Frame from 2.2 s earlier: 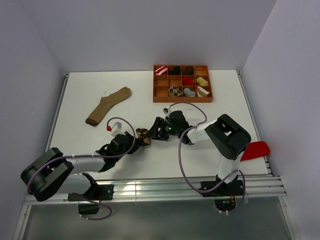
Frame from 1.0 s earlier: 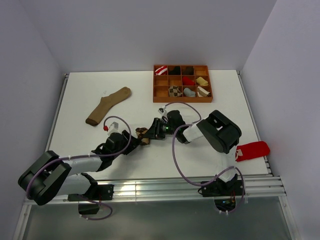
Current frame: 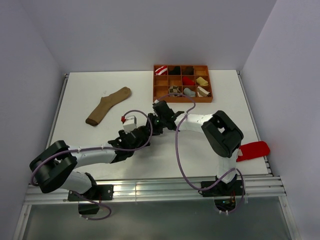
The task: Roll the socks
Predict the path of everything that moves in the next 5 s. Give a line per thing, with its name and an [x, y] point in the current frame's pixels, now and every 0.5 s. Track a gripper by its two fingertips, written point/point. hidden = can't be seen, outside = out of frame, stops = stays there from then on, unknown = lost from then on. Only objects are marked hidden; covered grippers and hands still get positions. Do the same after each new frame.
brown argyle sock: hidden hidden hidden hidden [151, 122] [159, 93] [161, 87] [161, 89] [161, 90] [161, 91] hidden
robot's left gripper: [134, 139]/[147, 137] [138, 138]/[149, 137] [140, 139]/[148, 138] [136, 139]/[150, 137] [124, 129]/[138, 124] [100, 122]/[112, 113] [94, 121]/[105, 114] stops
robot's right gripper: [143, 134]/[146, 135] [143, 135]/[147, 135] [143, 134]/[146, 135] [143, 135]/[146, 136] [150, 129]/[153, 129] [159, 89]/[162, 88] [164, 90]/[166, 89] [163, 90]/[165, 89] [162, 91]/[164, 90] [161, 93]/[164, 91] [160, 96]/[162, 94]

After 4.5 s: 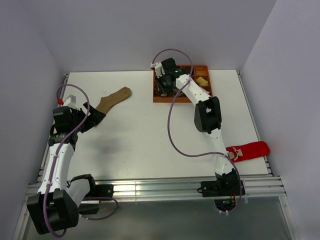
robot's right gripper: [161, 93]/[164, 91] [160, 96]/[162, 94] [159, 98]/[164, 93] [158, 98]/[163, 93] [159, 95]/[165, 90] [158, 98]/[165, 95] [156, 100]/[164, 96] [155, 102]/[164, 96] [155, 102]/[164, 96] [156, 101]/[167, 96] [161, 97]/[173, 93]

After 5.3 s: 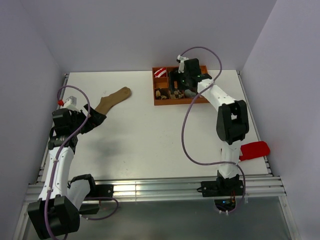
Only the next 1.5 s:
robot's left gripper: [93, 123]/[105, 116] [70, 111]/[87, 104] [36, 122]/[58, 112] [31, 133]/[53, 121]
robot's right gripper: [169, 89]/[182, 86] [211, 67]/[228, 71] [253, 96]/[272, 103] [253, 113]/[272, 120]

